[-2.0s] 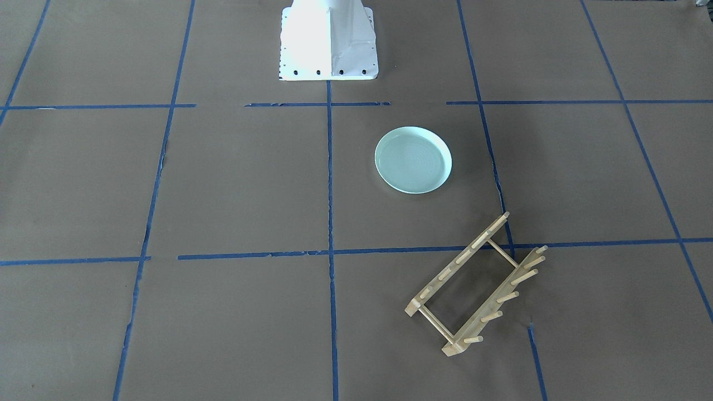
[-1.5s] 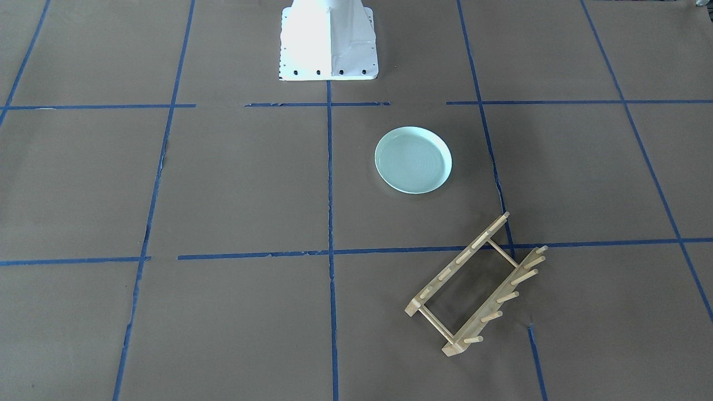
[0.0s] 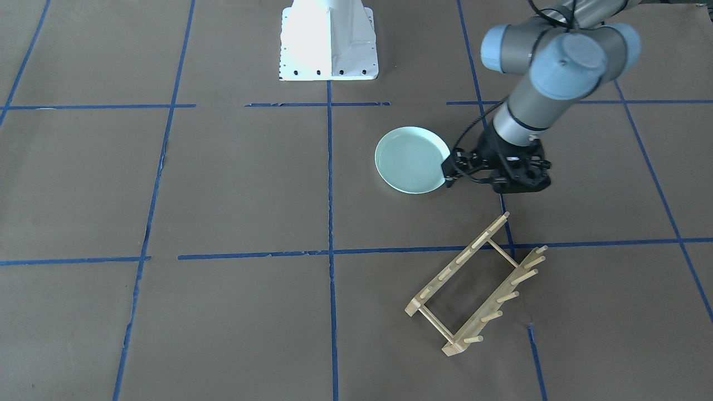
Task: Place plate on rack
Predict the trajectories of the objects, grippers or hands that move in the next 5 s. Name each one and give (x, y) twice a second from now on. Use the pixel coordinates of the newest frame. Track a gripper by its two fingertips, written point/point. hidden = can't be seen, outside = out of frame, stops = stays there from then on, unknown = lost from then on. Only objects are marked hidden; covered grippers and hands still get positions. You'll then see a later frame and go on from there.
light green plate: (413, 159) (413, 159) (413, 159) (413, 159) (413, 163) (413, 170) (421, 176) (451, 181) (472, 215) (493, 252) (514, 290)
robot's left gripper: (491, 183)/(451, 184) (415, 169)/(377, 173) (397, 164)/(365, 168) (393, 167)/(369, 170) (387, 167)/(375, 169) (379, 167)/(378, 167) (380, 170)/(379, 170) (426, 168)/(425, 168) (488, 185)/(488, 185) (524, 242)/(524, 242) (525, 271)/(525, 270)

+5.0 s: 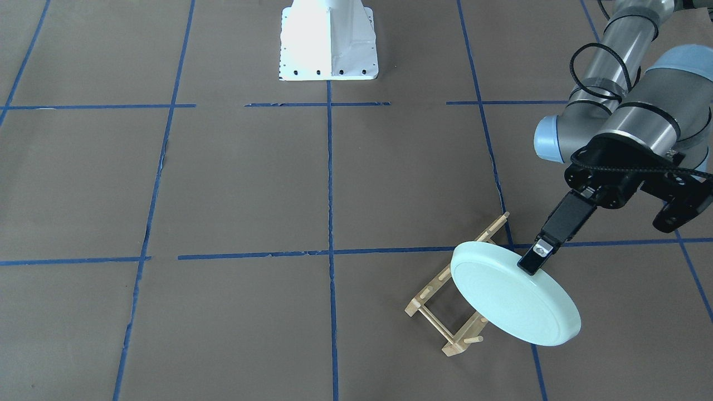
light green plate: (516, 293) (499, 288) (487, 288) (480, 291) (472, 295) (463, 305) stops
robot's left gripper: (523, 271)/(524, 271) (504, 268)/(504, 268) (490, 268)/(490, 268) (479, 277)/(479, 277) (474, 279)/(474, 279) (478, 277)/(474, 272) (497, 254)/(485, 242) (593, 222)/(567, 213) outside/(672, 203) outside outside

